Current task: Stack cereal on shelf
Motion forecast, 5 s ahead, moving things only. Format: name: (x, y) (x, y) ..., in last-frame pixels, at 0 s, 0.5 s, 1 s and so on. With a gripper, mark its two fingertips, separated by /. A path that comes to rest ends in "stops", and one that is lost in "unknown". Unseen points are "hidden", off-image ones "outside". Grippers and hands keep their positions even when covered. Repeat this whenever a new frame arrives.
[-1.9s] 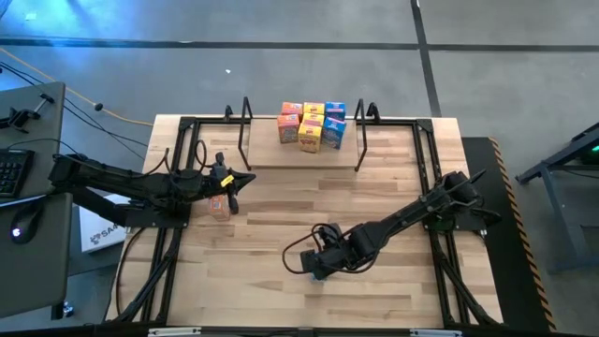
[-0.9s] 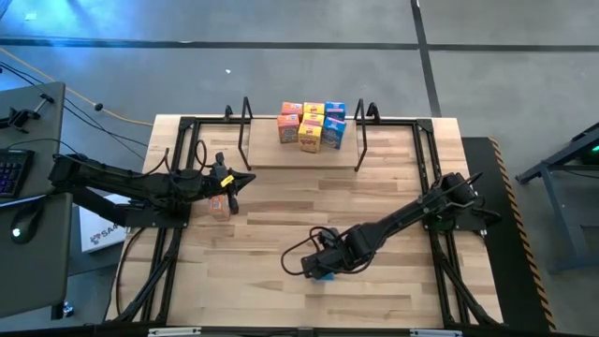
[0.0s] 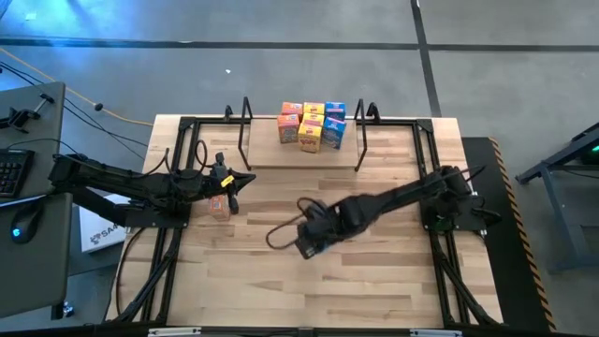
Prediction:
blue cereal box: (320, 234) (326, 173) (335, 146) (333, 143) (328, 143) stops
robot's right gripper: (312, 242)/(320, 236) (318, 184)/(324, 175) (333, 152)/(336, 143) (332, 149)/(336, 141) (328, 145)/(332, 134) (328, 144)/(333, 131) (327, 144)/(333, 130) (323, 132)/(330, 116) (319, 154)/(319, 154) (303, 162)/(303, 162) (313, 168)/(313, 168)

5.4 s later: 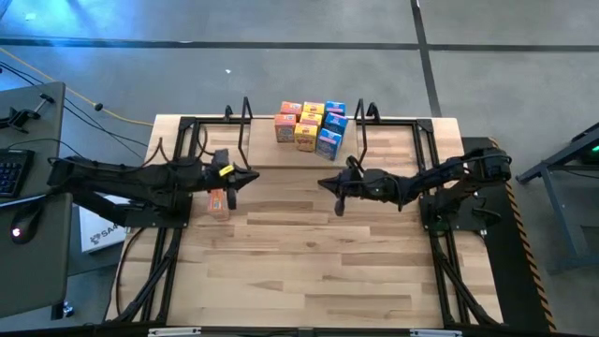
orange cereal box: (219, 206) (219, 206) (219, 206) (219, 206) (219, 206) (220, 205) (235, 190) (261, 166) (278, 149) (283, 143) (285, 143)
robot's left gripper: (260, 175)/(260, 175) (243, 199)/(246, 208) (206, 201)/(221, 207) (206, 197)/(221, 199) (206, 200)/(222, 202) (210, 199)/(222, 202) (224, 196)/(231, 202) (255, 166)/(258, 176) (276, 143)/(277, 152) (278, 138)/(279, 148) (281, 135)/(282, 147)
robot's right gripper: (318, 181)/(318, 181) (317, 190)/(317, 190) stops

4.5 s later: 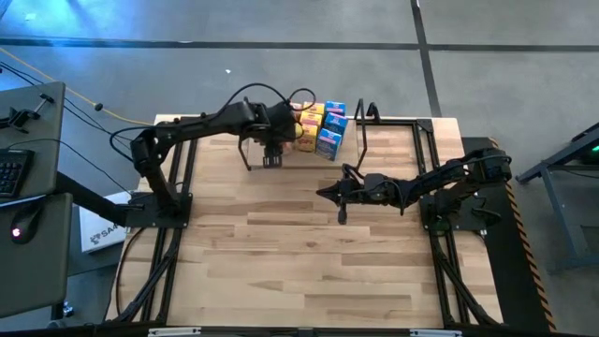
robot's left gripper: (278, 138)/(279, 148) (281, 135)/(282, 147) (277, 129)/(278, 142) (287, 153)/(287, 155) (286, 153)/(286, 153) (285, 148)/(285, 148) (282, 146)/(282, 146) (288, 148)/(288, 148) (295, 150)/(295, 150) (287, 168)/(287, 168) (274, 173)/(274, 173)
robot's right gripper: (316, 193)/(316, 193) (316, 193)/(316, 193) (316, 193)/(316, 193) (316, 194)/(316, 194) (316, 194)/(316, 194) (316, 194)/(316, 194) (316, 194)/(316, 194) (317, 194)/(317, 194) (318, 191)/(318, 191) (322, 171)/(322, 171) (321, 158)/(321, 158)

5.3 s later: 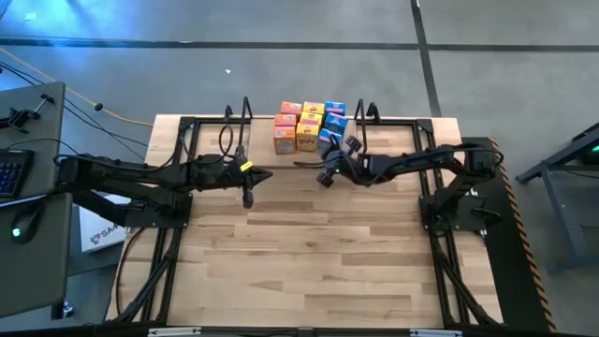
blue cereal box: (328, 144) (332, 141) (331, 142) (334, 138) (335, 138) (338, 137) stops
robot's left gripper: (273, 174)/(273, 174) (273, 174)/(273, 174) (273, 174)/(273, 174) (272, 174)/(272, 174) (272, 175)/(272, 175) (272, 175)/(272, 175) (272, 175)/(272, 175) (273, 177)/(273, 177) (271, 186)/(271, 186) (258, 181)/(258, 181) (246, 173)/(246, 173)
robot's right gripper: (326, 154)/(326, 154) (331, 150)/(331, 150) (321, 149)/(321, 149) (327, 142)/(327, 142) (330, 149)/(330, 149) (336, 143)/(336, 143) (338, 140)/(338, 140) (331, 160)/(331, 160) (352, 182)/(352, 182) (372, 175)/(372, 175) (378, 168)/(378, 168)

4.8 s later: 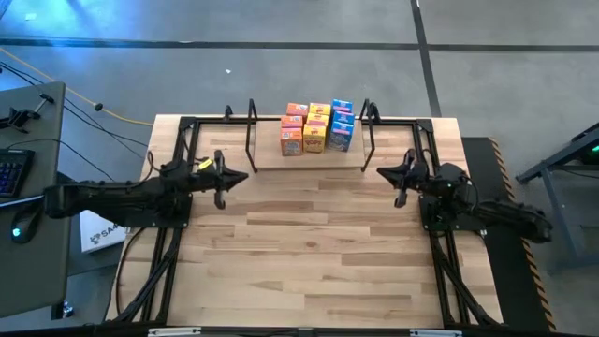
robot's left gripper: (249, 176)/(249, 176) (242, 172)/(242, 172) stops

